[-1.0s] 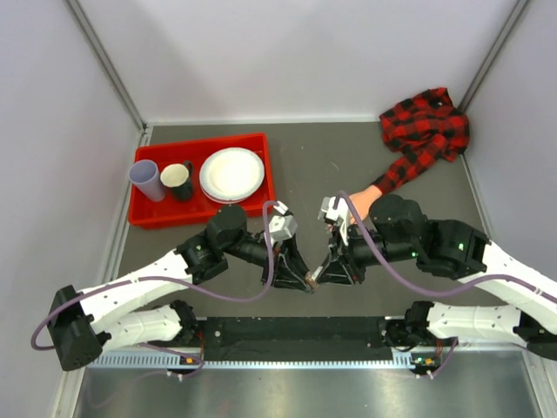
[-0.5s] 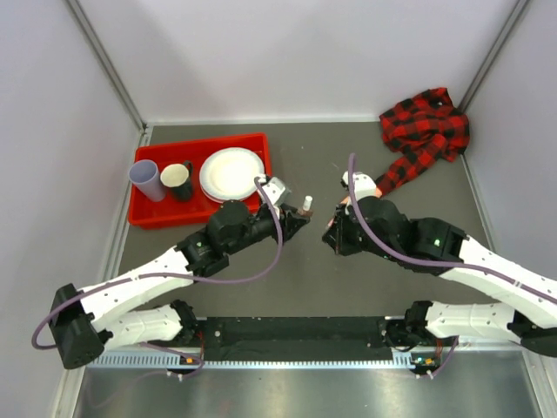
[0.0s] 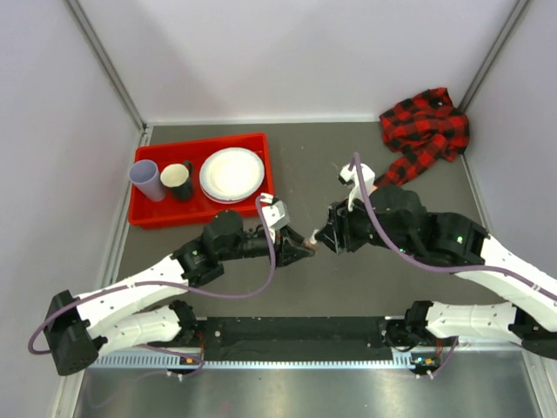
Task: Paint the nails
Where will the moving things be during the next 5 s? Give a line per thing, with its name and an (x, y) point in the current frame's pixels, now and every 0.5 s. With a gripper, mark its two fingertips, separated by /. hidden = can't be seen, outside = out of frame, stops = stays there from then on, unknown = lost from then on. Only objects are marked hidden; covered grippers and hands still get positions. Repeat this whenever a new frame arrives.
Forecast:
nail polish bottle with white cap: (311, 240) (311, 262) (310, 268) (310, 246) hidden hidden (314, 257) (327, 254) (372, 258) hidden hidden
robot's left gripper: (312, 246)/(314, 251) (314, 271)/(313, 277) (314, 271)/(313, 277) (312, 252)/(313, 257) (310, 236)/(313, 242) (311, 259)/(312, 265) (311, 263)/(312, 269) (304, 247)/(309, 263) (274, 218)/(291, 237) (269, 222)/(286, 240) (265, 223)/(283, 240)
robot's right gripper: (317, 234)/(329, 226) (311, 260)/(315, 251) (311, 267)/(315, 256) (314, 244)/(315, 243) (308, 228)/(320, 225) (311, 254)/(317, 247) (310, 256)/(313, 251) (321, 245)/(322, 244) (384, 249)/(386, 250) (393, 253)/(395, 253) (389, 249)/(390, 250)

